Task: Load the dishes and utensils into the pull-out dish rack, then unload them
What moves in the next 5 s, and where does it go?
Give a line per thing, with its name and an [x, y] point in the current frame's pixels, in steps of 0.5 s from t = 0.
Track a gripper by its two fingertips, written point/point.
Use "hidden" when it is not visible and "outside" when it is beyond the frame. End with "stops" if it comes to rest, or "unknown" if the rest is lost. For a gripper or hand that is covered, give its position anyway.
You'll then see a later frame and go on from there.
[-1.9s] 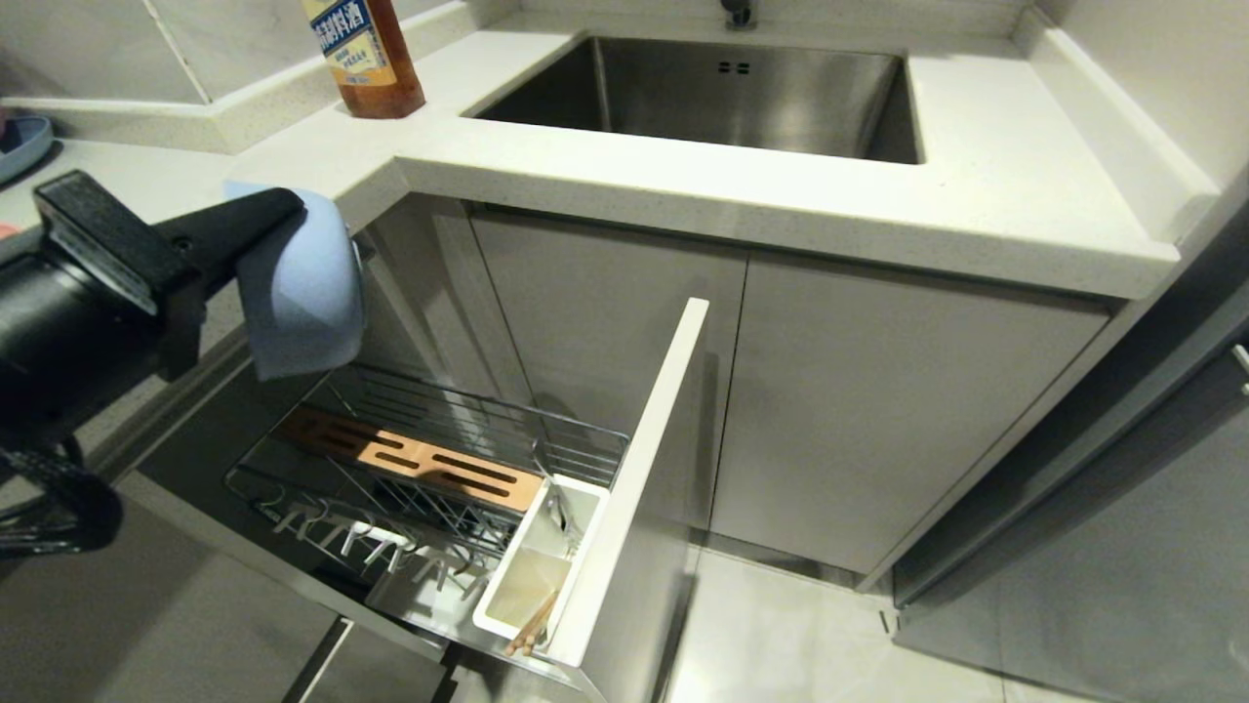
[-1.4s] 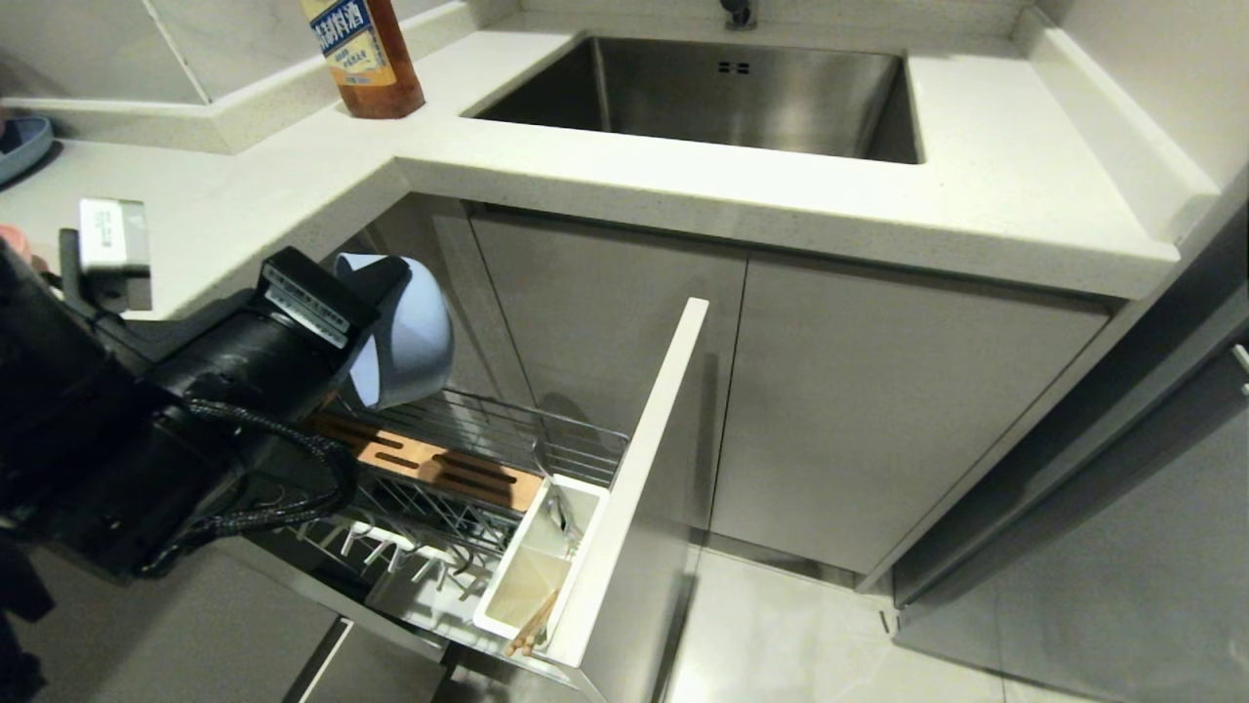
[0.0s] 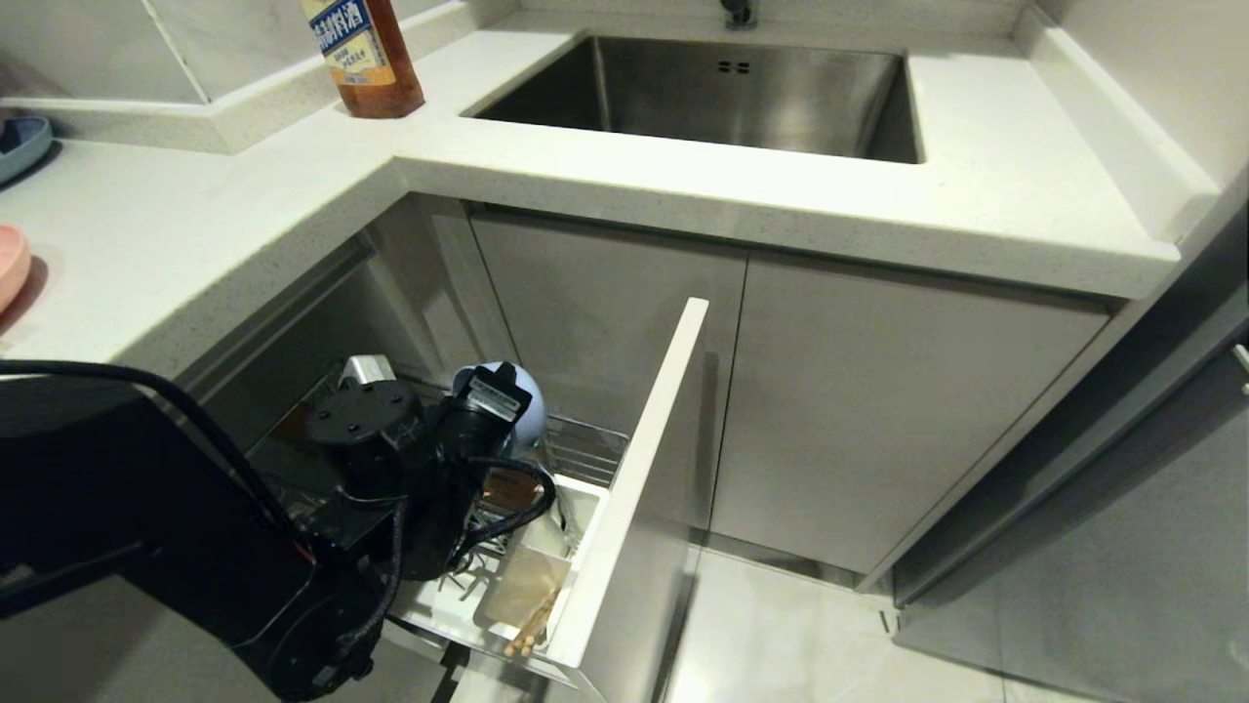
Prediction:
robot's left gripper: [499, 368]/[501, 365] [503, 375]/[505, 372] [497, 368]/[499, 366] [498, 376]/[500, 373] [490, 379]/[491, 376] [474, 365]/[475, 363] [476, 359]/[476, 356] [470, 368]/[471, 366] [468, 372]/[468, 369] [463, 346]/[464, 343] [474, 338]/[474, 335]

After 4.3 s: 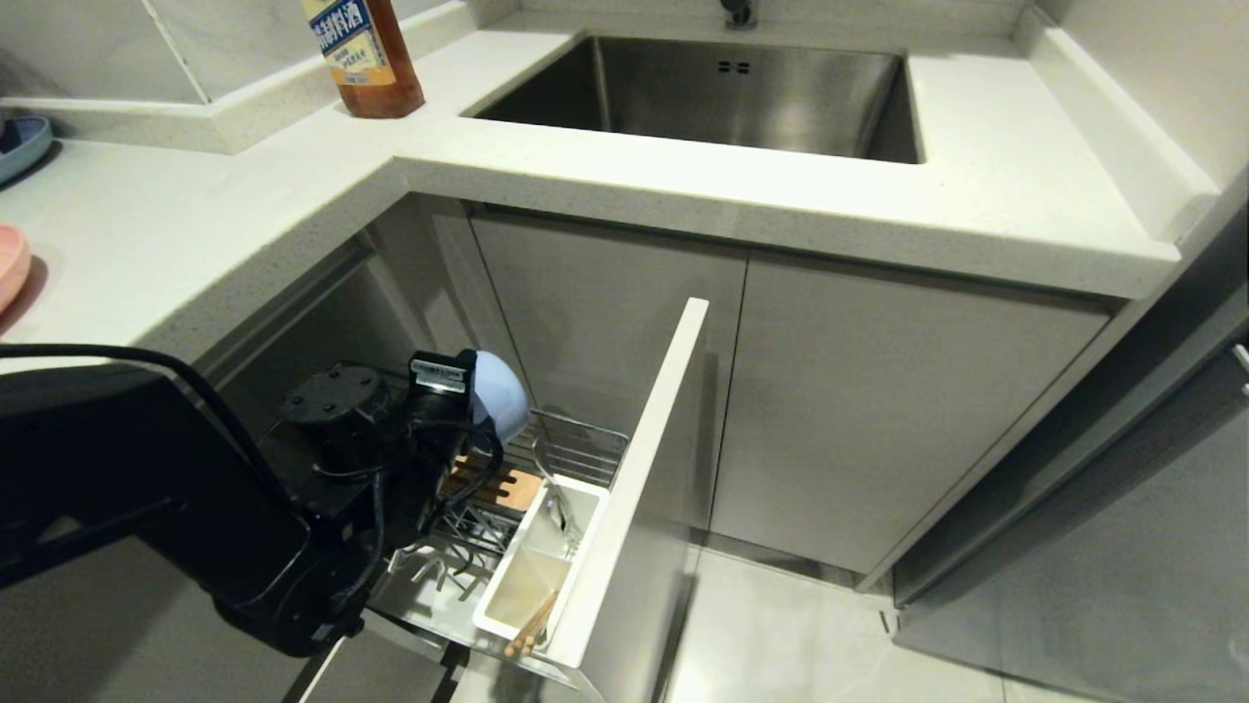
blue bowl: [480, 396] [483, 383] [491, 388] [493, 397] [492, 392] [499, 398] [503, 406] [505, 414] [507, 423] stops
robot's left gripper: [464, 355]/[464, 352] [472, 338]/[473, 336] [487, 343]/[488, 341] [483, 362]/[484, 359] [477, 348]/[478, 346] [483, 352]/[484, 349] [488, 367]/[488, 365] [491, 378]/[491, 376] [488, 389]/[488, 386] [482, 400]/[484, 369] [465, 399]/[467, 339]

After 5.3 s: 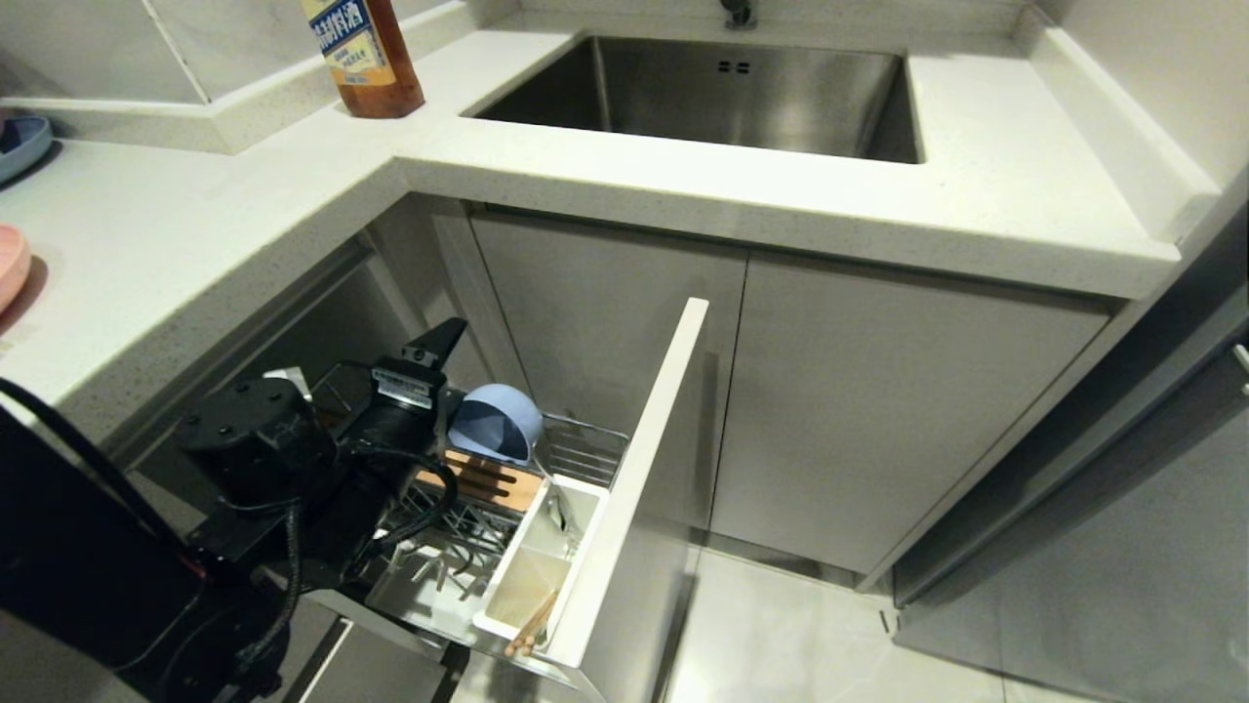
robot's left gripper: [450, 390]/[456, 321] [418, 370]/[435, 304] [401, 329]/[430, 294] [388, 311]/[389, 310] [235, 317]/[237, 317] [49, 381]/[52, 381] [68, 621]/[71, 622] outside outside stops

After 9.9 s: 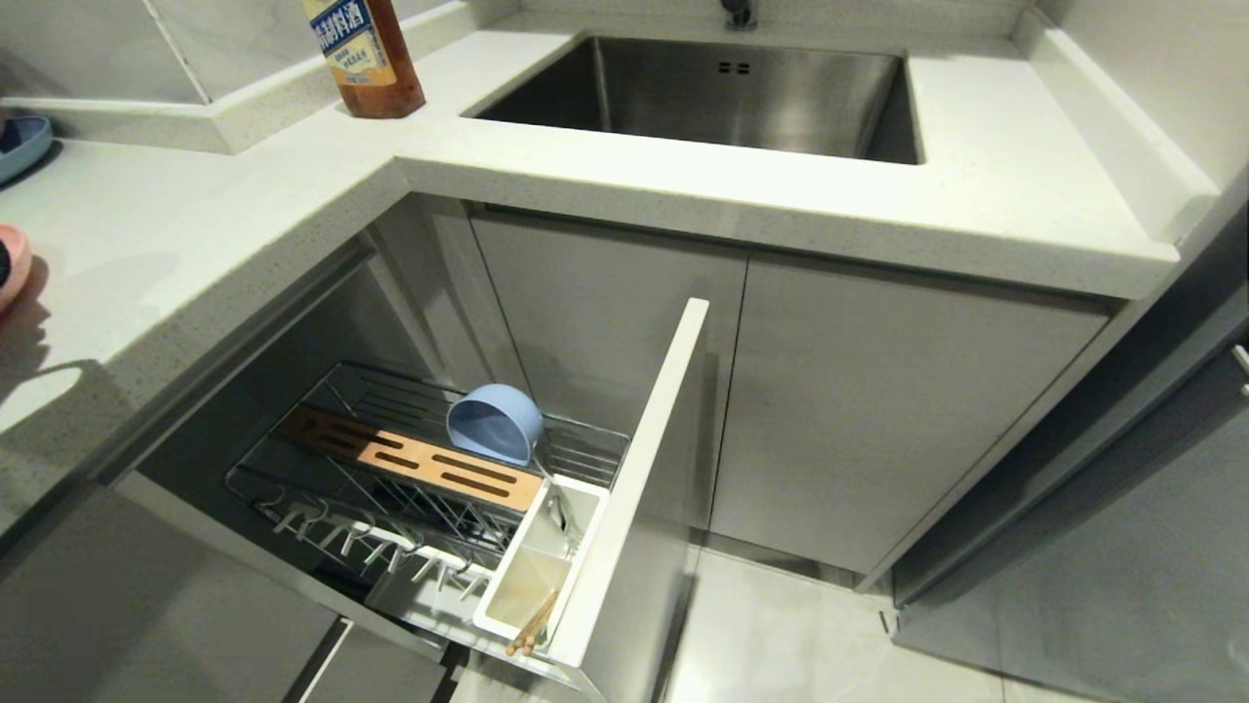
pair of wooden chopsticks: hidden hidden hidden hidden hidden [83, 278] [193, 510] [304, 602] [397, 653] [458, 637] [490, 614]
robot's left gripper: outside outside outside outside outside [54, 283]/[66, 268] [61, 677]/[72, 673] outside [380, 685]/[400, 680] [451, 650]/[469, 645] [489, 629]/[505, 623]

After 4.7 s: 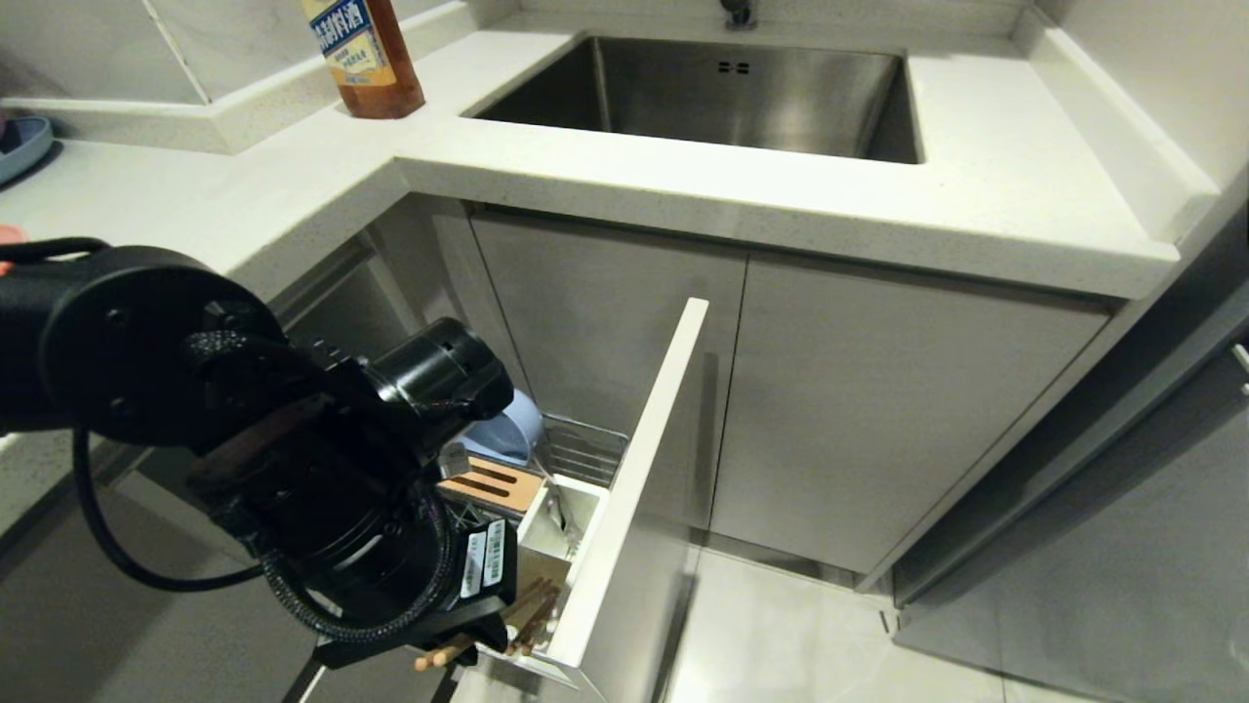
pair of wooden chopsticks: [484, 625] [495, 605] [505, 598] [512, 596] [519, 596] [520, 604] [521, 612] stops
robot's left gripper: [479, 642]/[496, 637] [489, 622]/[504, 616] [502, 614]/[516, 608] [509, 615]/[522, 609] [520, 614]/[532, 608] [517, 615]/[530, 609] [498, 613]/[538, 593] [465, 598]/[547, 559] [407, 524]/[511, 474] [338, 435]/[397, 409] [94, 262]/[96, 262]

